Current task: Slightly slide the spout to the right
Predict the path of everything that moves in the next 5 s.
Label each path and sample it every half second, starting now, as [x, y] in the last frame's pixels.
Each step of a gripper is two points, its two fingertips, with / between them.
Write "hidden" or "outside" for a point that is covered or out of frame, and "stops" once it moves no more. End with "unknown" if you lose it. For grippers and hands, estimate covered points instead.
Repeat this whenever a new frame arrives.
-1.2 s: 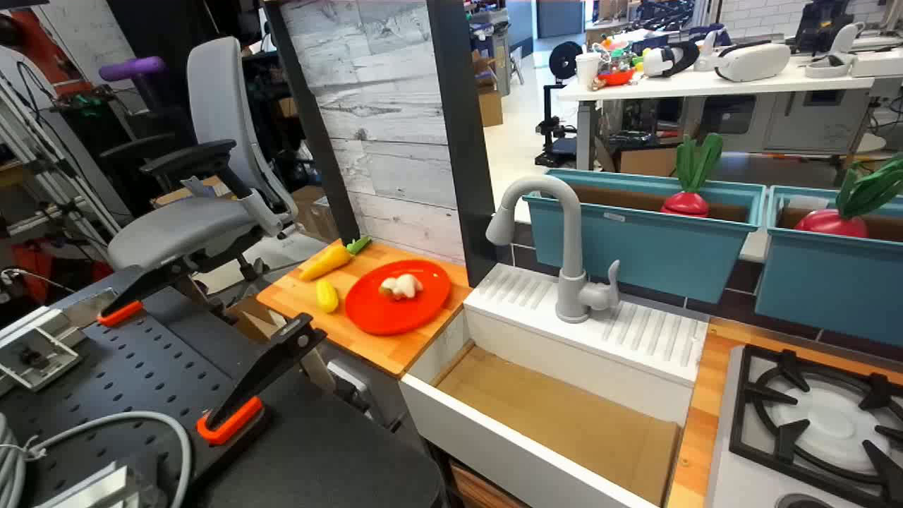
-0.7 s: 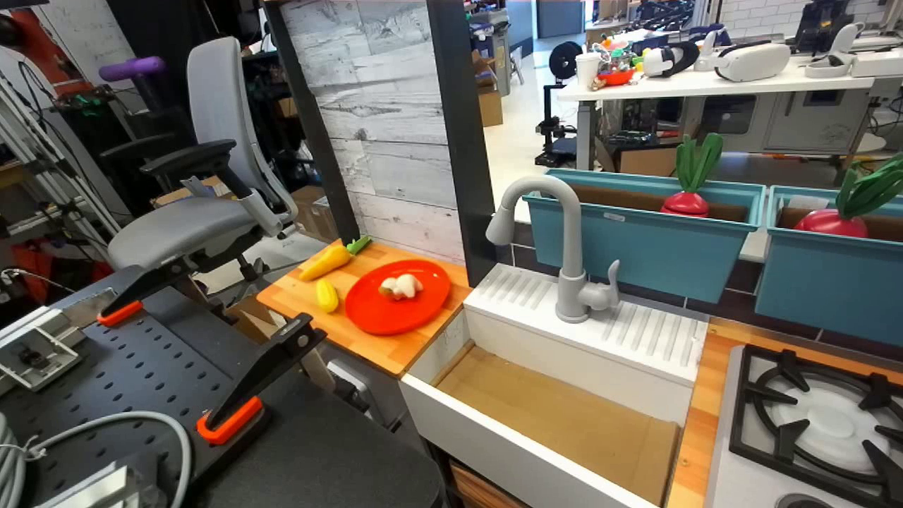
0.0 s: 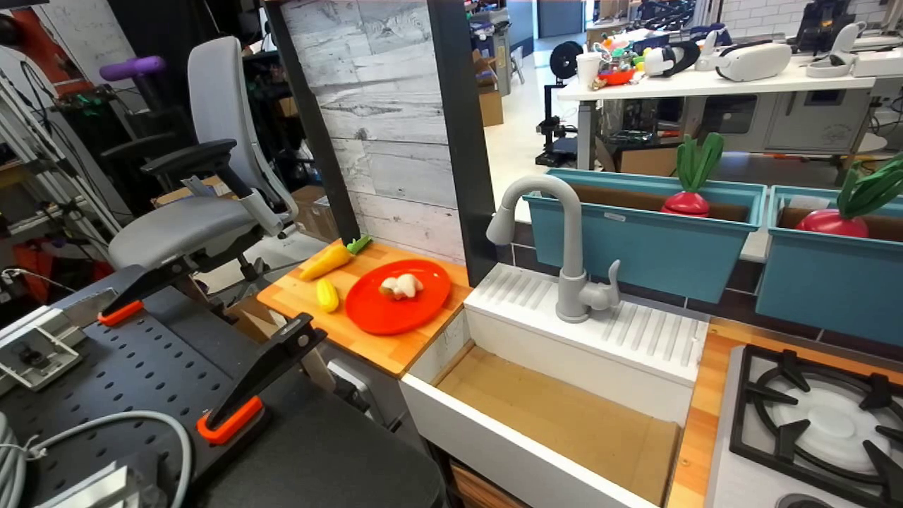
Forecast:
gripper: outside outside outside [393, 57]/[382, 30] [448, 105]/[445, 72] [470, 134]/[471, 100] [494, 163]/[492, 130] [508, 192]/[503, 160] [507, 212]/[503, 180] [508, 210]/[505, 195] [506, 207]/[504, 199]

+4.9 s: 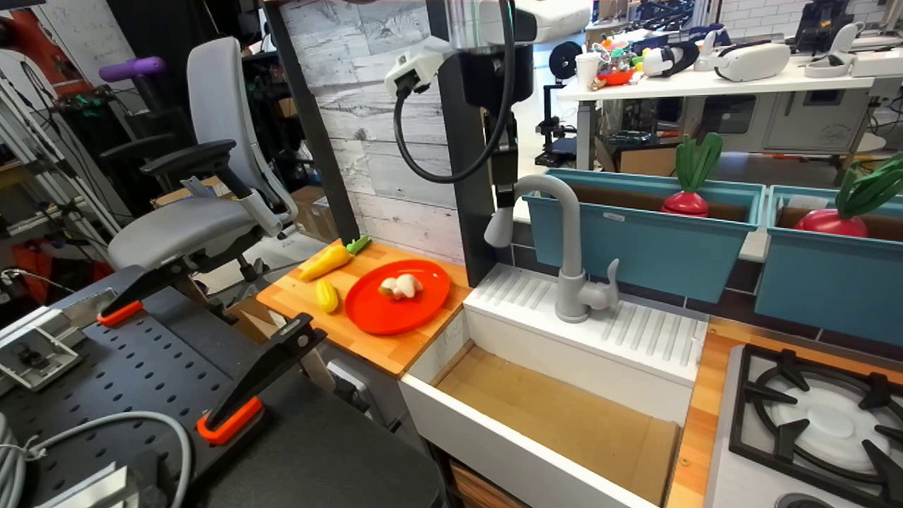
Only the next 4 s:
gripper: [506, 207]/[504, 199] [506, 210]/[504, 202] [509, 219]/[505, 210] [510, 223]/[507, 213] [511, 223]/[507, 213] [518, 242]/[507, 214] [532, 254]/[510, 219] stops

